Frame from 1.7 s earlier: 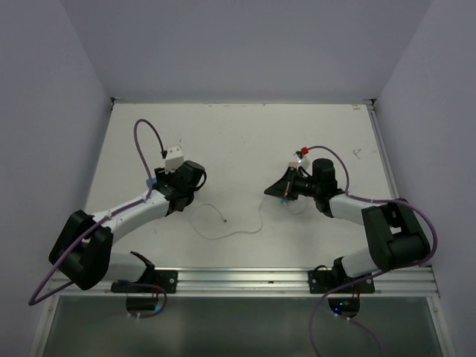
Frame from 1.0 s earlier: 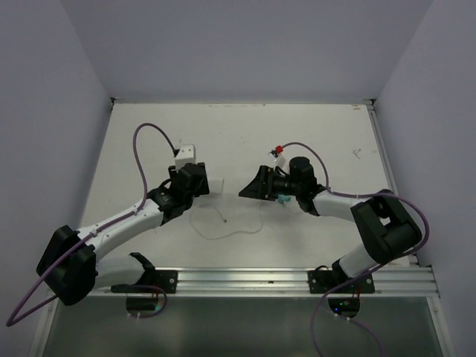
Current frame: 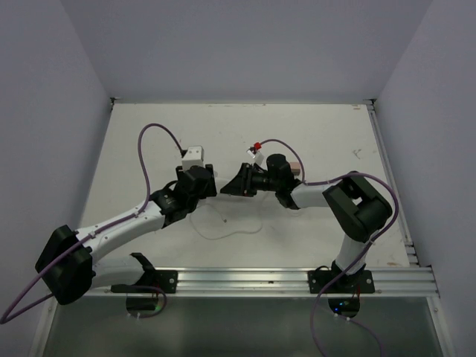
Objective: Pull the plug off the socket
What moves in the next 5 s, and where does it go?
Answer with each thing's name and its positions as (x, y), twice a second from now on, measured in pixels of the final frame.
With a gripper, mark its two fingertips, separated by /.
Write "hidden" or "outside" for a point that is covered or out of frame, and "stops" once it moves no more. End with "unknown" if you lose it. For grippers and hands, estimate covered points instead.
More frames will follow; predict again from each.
white charger block: (225, 189) (232, 196) (239, 197) (249, 199) (251, 189) (253, 186) (253, 186) (253, 186) hidden hidden hidden
blue plug adapter: hidden hidden hidden (181, 182) (181, 183) hidden hidden hidden (198, 186) stops
robot's left gripper: (196, 182)/(212, 181) (202, 188)/(218, 188) (208, 188)/(224, 188) (189, 185)/(205, 183) (191, 187)/(207, 188) (200, 188)/(216, 191) (201, 188)/(223, 193) (199, 178)/(224, 181) (158, 172)/(184, 167) (153, 181)/(178, 175) (151, 181)/(177, 175)
robot's right gripper: (222, 191)/(225, 192) (230, 197)/(233, 199) (235, 198)/(238, 200) (248, 200)/(251, 203) (249, 188)/(255, 191) (257, 185)/(274, 187) (261, 190)/(280, 186) (249, 203)/(266, 192) (218, 201)/(231, 180) (212, 198)/(223, 177) (214, 200)/(221, 186)

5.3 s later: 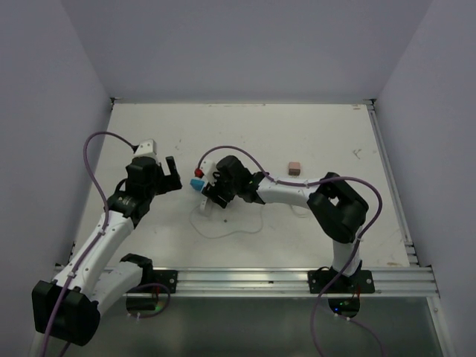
white cube socket: (213, 191) (232, 189) (251, 188) (255, 189) (254, 190) (253, 191) (249, 193) (254, 190) (262, 190) (263, 195) (262, 197)
flat white plug adapter: (205, 206) (222, 202) (238, 198) (241, 198) (241, 198) (240, 199) (236, 200) (232, 201) (218, 195) (211, 183) (216, 179)
blue plug adapter: (198, 184) (219, 180) (241, 176) (246, 178) (245, 179) (243, 181) (238, 184) (245, 180) (253, 180) (252, 185) (250, 189)
robot's left gripper: (153, 182)/(178, 177) (173, 182)/(195, 182) (216, 198)/(233, 206) (228, 199)/(242, 208) (235, 198)/(243, 203) (238, 202)/(241, 204) (235, 203)/(238, 205) (229, 205)/(232, 207) (222, 199)/(226, 200) (210, 185)/(213, 185) (206, 181)/(220, 178)
robot's right gripper: (214, 199)/(221, 185) (231, 197)/(241, 185) (249, 196)/(262, 187) (252, 198)/(266, 190) (251, 201)/(264, 193) (249, 202)/(262, 194) (246, 202)/(259, 195) (251, 200)/(264, 194) (258, 199)/(271, 192) (260, 206)/(272, 198) (259, 209)/(270, 200)

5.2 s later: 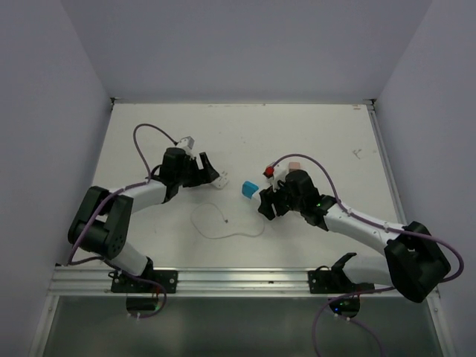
white cube socket: (262, 198) (261, 198) (259, 198) (255, 199) (253, 198) (252, 198) (253, 200) (256, 204) (260, 208) (270, 203) (284, 195)
blue plug adapter: (250, 190) (248, 190) (246, 190) (242, 190) (241, 190) (241, 190) (240, 191) (230, 186) (211, 178) (199, 180) (198, 180)
robot's left gripper: (201, 178)/(218, 175) (206, 189)/(223, 186) (223, 193)/(236, 184) (231, 197)/(243, 184) (236, 193)/(246, 178) (238, 196)/(248, 182) (238, 195)/(246, 184) (231, 189)/(239, 178) (206, 182)/(214, 169) (191, 187)/(201, 174) (188, 189)/(203, 173)
robot's right gripper: (259, 209)/(271, 200) (258, 210)/(269, 200) (257, 209)/(268, 199) (252, 209)/(263, 199) (250, 208)/(261, 199) (249, 209)/(260, 200) (249, 210)/(260, 201) (252, 213)/(264, 203) (258, 218)/(269, 208) (263, 213)/(276, 204) (282, 195)/(298, 190)

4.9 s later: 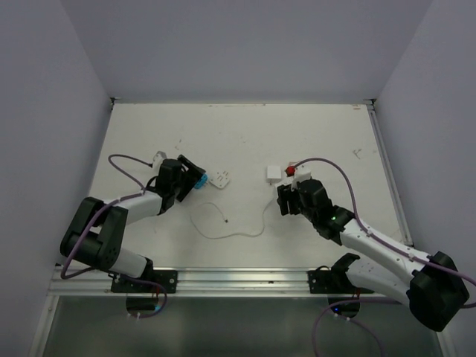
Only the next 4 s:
white cube socket: (284, 195) hidden hidden hidden hidden (344, 167) stops
robot's left gripper: (189, 188)/(203, 171) (177, 179)/(196, 166) (132, 166)/(159, 155) (108, 183)/(135, 169) (104, 185)/(130, 170) (100, 166)/(130, 153) (53, 151)/(89, 138) (43, 157)/(80, 141) (54, 156)/(90, 141)
robot's right gripper: (279, 200)/(294, 193) (313, 179)/(330, 180) (335, 176)/(351, 183) (332, 178)/(347, 185) (329, 176)/(353, 185) (355, 140)/(383, 154) (381, 139)/(416, 151) (384, 147)/(423, 156) (388, 150)/(428, 159)

